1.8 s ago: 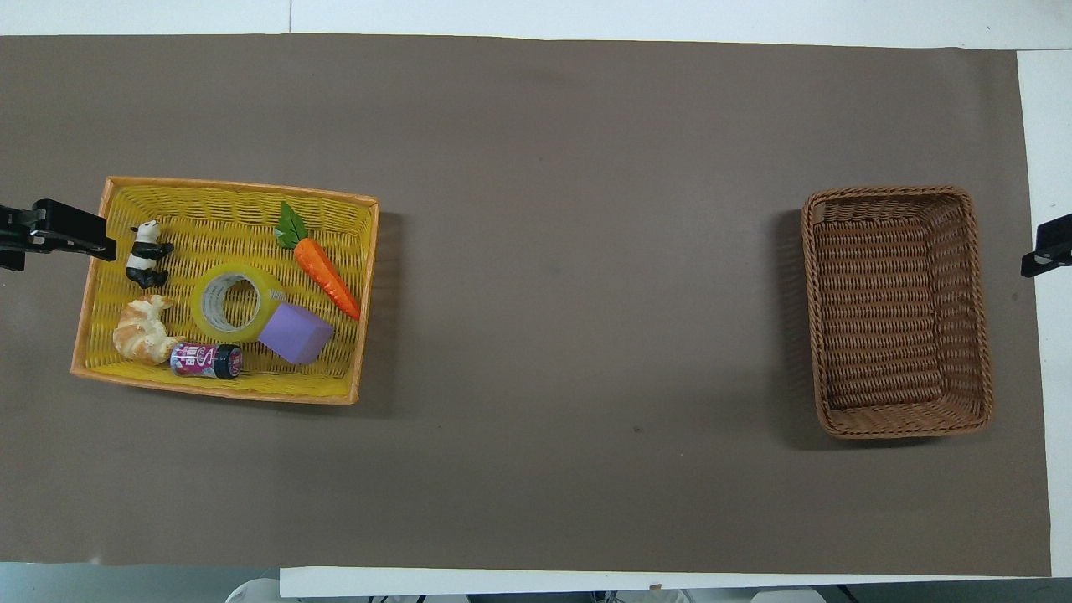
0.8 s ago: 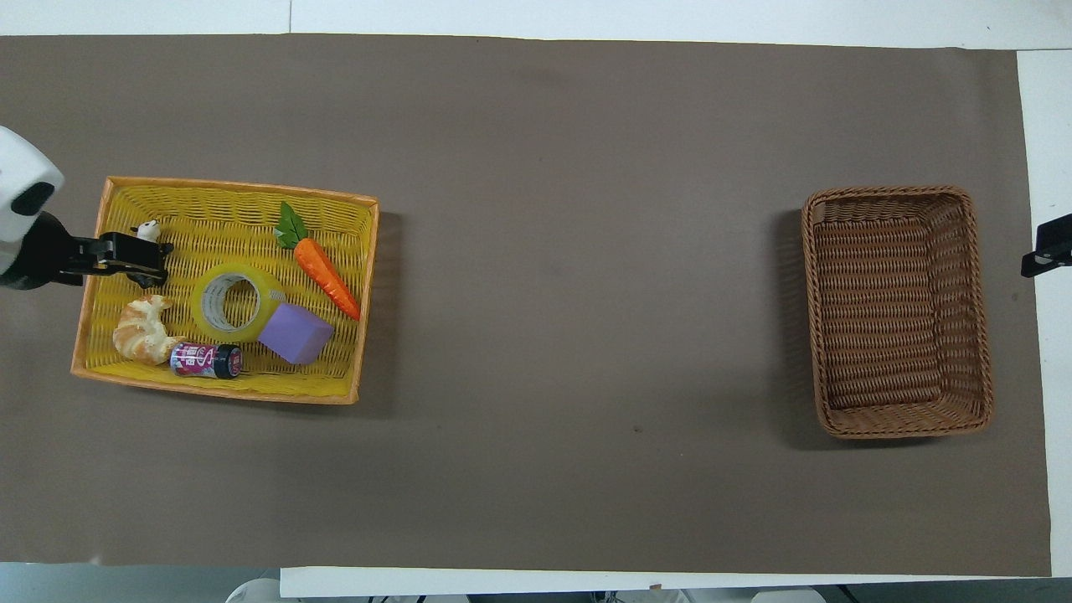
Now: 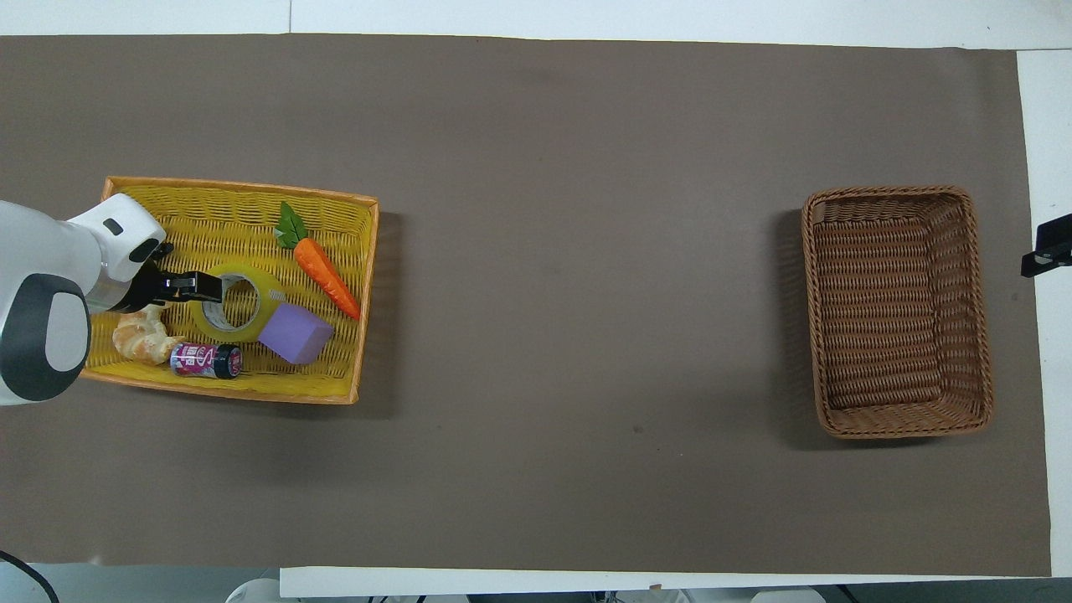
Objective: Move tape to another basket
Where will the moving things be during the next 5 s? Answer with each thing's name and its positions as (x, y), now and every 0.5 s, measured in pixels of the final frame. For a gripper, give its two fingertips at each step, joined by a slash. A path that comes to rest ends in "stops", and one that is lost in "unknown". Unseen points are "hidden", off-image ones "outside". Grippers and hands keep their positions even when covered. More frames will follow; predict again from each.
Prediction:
yellow tape roll: (236, 303) (236, 303) (238, 305) (236, 303) (311, 291) (406, 290) (505, 303) (527, 306) stops
left gripper: (223, 288)/(209, 295) (226, 296)/(212, 302) (225, 300)/(214, 305) (221, 297)/(214, 302) (291, 282)/(285, 291) (387, 278)/(380, 290) (489, 296)/(482, 306) (510, 300)/(503, 310) stops
right gripper: (1023, 260)/(1023, 273) (1023, 260)/(1023, 273) (1023, 260)/(1023, 273) (1023, 260)/(1023, 273) (1023, 260)/(1023, 273) (1023, 264)/(1022, 277) (1020, 274)/(1020, 287) (1004, 274)/(1005, 286) (960, 259)/(976, 280) (828, 243)/(855, 267) (651, 261)/(685, 274)

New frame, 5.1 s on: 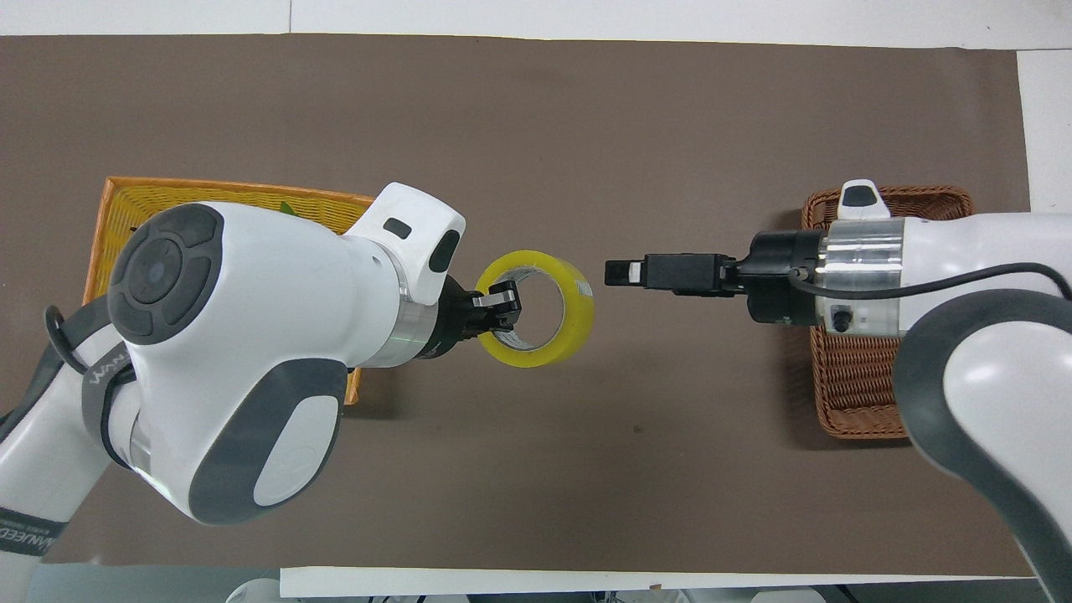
yellow tape roll: (534, 308) (534, 310) (533, 310) (533, 310) (533, 312) (532, 312) (539, 308) (627, 304) (841, 316) (898, 331) (891, 333)
left gripper: (518, 301)/(509, 312) (518, 303)/(509, 313) (518, 303)/(509, 313) (518, 304)/(509, 313) (518, 305)/(509, 313) (521, 304)/(508, 313) (490, 283)/(466, 294) (328, 232)/(310, 244) (116, 215)/(104, 224) (94, 214)/(84, 221) (129, 243)/(121, 250)
right gripper: (605, 271)/(643, 280) (551, 295)/(586, 300) (546, 305)/(572, 307) (546, 305)/(559, 308) (546, 305)/(556, 308) (546, 305)/(556, 309) (555, 302)/(566, 306) (649, 298)/(658, 301) (867, 311)/(874, 314) (920, 325)/(927, 328) (911, 325)/(918, 328)

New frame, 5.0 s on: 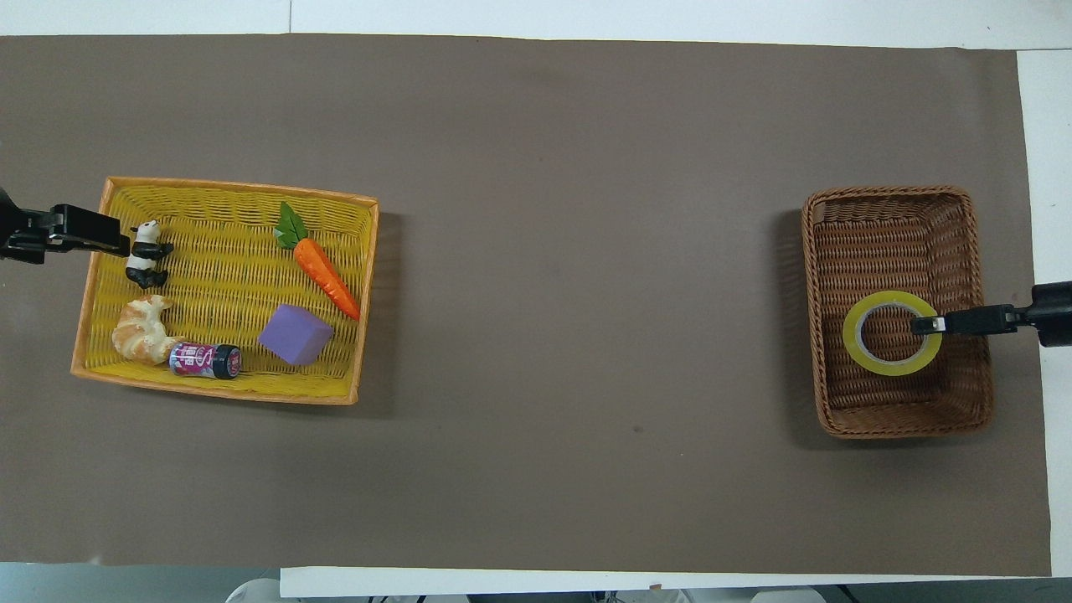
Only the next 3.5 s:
yellow tape roll: (891, 333) (895, 340) (908, 337) stops
left gripper: (129, 243)/(121, 250) (105, 261)/(95, 267) (136, 260)/(147, 276) (133, 260)/(145, 276) (128, 260)/(138, 275) stops
right gripper: (911, 325)/(918, 328) (913, 330)/(920, 333) (930, 317)/(936, 321) (965, 300)/(970, 305) (985, 301)/(988, 307) (1028, 292)/(1031, 301) (1035, 283)/(1039, 293) (1032, 280)/(1035, 290)

